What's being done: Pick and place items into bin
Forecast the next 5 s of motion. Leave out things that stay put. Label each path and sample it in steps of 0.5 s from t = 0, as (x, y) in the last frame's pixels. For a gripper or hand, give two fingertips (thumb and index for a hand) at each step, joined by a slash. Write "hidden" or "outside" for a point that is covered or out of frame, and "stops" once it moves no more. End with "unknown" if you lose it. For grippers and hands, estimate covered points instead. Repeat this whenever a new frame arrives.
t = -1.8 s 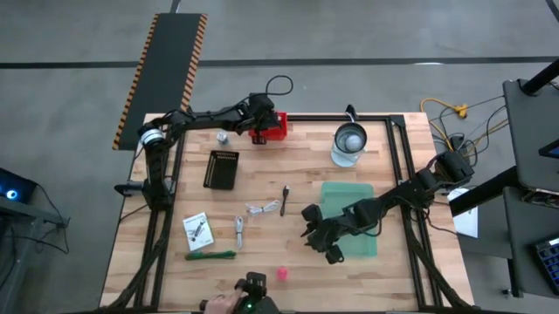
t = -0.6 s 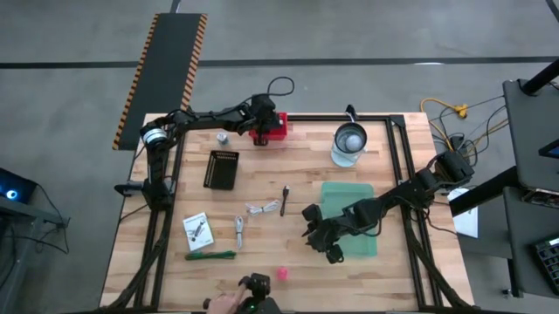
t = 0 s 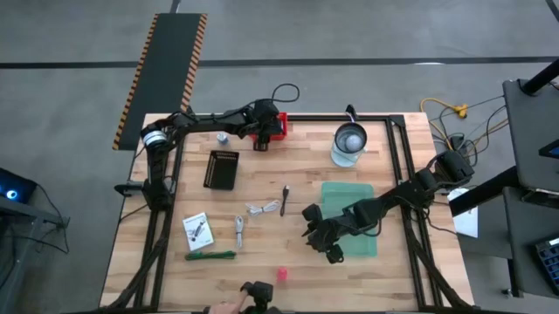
hand on the left: (239, 311)/(245, 291) (239, 312)/(245, 306) outside outside outside outside outside outside outside outside outside
robot's left gripper: (270, 120)/(269, 131) (270, 124)/(269, 136) (270, 139)/(269, 152) (255, 159)/(260, 171) (214, 184)/(226, 190) (202, 215)/(216, 219) (186, 226)/(200, 229) (183, 234)/(197, 235) (180, 235)/(193, 236) (182, 238)/(195, 238) (184, 245)/(197, 245)

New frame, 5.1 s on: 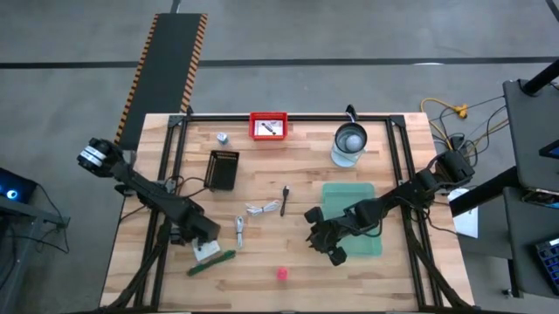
white product box: (204, 242) (206, 246) (205, 249) (207, 242) (211, 227) (213, 224) (218, 222) (218, 222) (218, 222) (215, 225) (217, 227)
robot's left gripper: (184, 245)/(196, 245) (191, 248)/(196, 247) (192, 246)/(192, 246) (192, 239)/(192, 239) (204, 224)/(204, 224) (202, 225)/(204, 225) (201, 222)/(210, 224) (201, 222)/(211, 223) (201, 225)/(207, 226) (205, 226)/(205, 226) (209, 225)/(209, 225)

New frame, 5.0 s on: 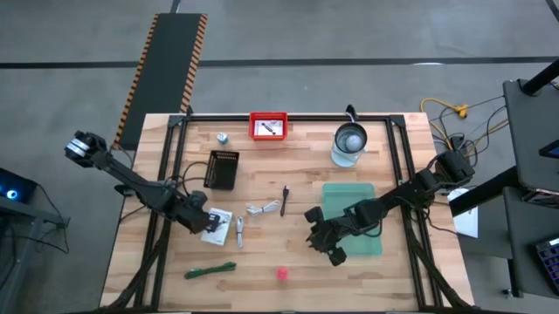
white product box: (217, 227) (228, 219) (234, 209) (237, 194) (239, 180) (243, 169) (252, 168) (258, 172) (260, 173) (262, 167) (264, 156)
robot's left gripper: (209, 225)/(209, 225) (221, 218)/(221, 218) (229, 203)/(229, 203) (232, 183)/(232, 183) (230, 169)/(230, 169) (229, 163)/(229, 163) (243, 163)/(243, 163) (247, 165)/(247, 165) (249, 167)/(249, 167) (245, 162)/(251, 169) (228, 158)/(236, 167)
robot's right gripper: (308, 245)/(306, 242) (309, 246)/(306, 242) (304, 247)/(302, 243) (277, 227)/(277, 222) (267, 200)/(268, 186) (262, 187)/(265, 171) (262, 185)/(265, 169) (262, 184)/(265, 170) (264, 177)/(264, 175) (265, 175)/(265, 174) (271, 166)/(271, 165)

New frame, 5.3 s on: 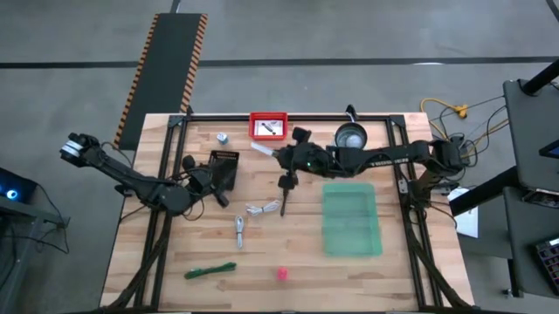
white product box: (265, 150) (267, 133) (266, 128) hidden hidden (267, 125) stops
robot's left gripper: (225, 161)/(233, 170) (224, 165)/(232, 174) (224, 165)/(232, 174) (225, 166)/(232, 174) (225, 166)/(232, 174) (225, 166)/(232, 175) (225, 166)/(232, 175) (225, 166)/(232, 175) (225, 166)/(232, 175) (229, 170)/(235, 179) (230, 172)/(236, 181)
robot's right gripper: (274, 154)/(274, 153) (278, 136)/(279, 135) (275, 125)/(275, 124) (279, 119)/(279, 118) (272, 121)/(272, 120) (274, 122)/(274, 121) (276, 119)/(276, 118) (275, 121)/(276, 115) (271, 119)/(273, 111) (262, 146)/(263, 138) (285, 173)/(285, 165)

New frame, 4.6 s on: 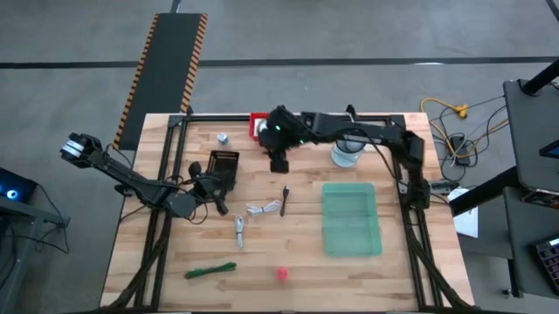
robot's right gripper: (264, 153)/(264, 146) (289, 177)/(289, 169) (297, 190)/(297, 182) (294, 217)/(291, 209) (292, 243)/(288, 236) (290, 248)/(285, 242) (297, 268)/(287, 260) (293, 276)/(279, 265) (290, 282)/(276, 272) stops

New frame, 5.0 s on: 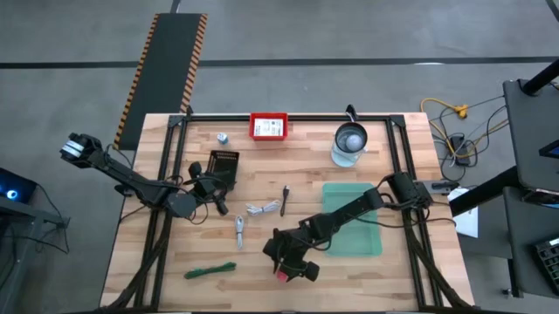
small pink cylinder: (281, 273) (282, 274) (281, 274) (276, 264) (269, 244) (264, 226) (262, 215) (260, 213) (260, 211) (259, 208) (256, 203)
robot's left gripper: (230, 172)/(236, 182) (230, 172)/(236, 181) (230, 172)/(236, 181) (234, 179)/(239, 189) (246, 200)/(247, 211) (253, 209)/(252, 220) (257, 207)/(257, 219) (264, 205)/(265, 216) (266, 202)/(267, 211) (265, 200)/(267, 209) (261, 194)/(263, 203)
robot's right gripper: (286, 281)/(275, 274) (285, 280)/(277, 275) (284, 281)/(277, 275) (277, 269)/(271, 263) (265, 247)/(261, 239) (260, 225)/(259, 217) (257, 219)/(257, 210) (256, 217)/(256, 208) (257, 217)/(257, 207) (259, 211)/(261, 197) (279, 218)/(281, 202)

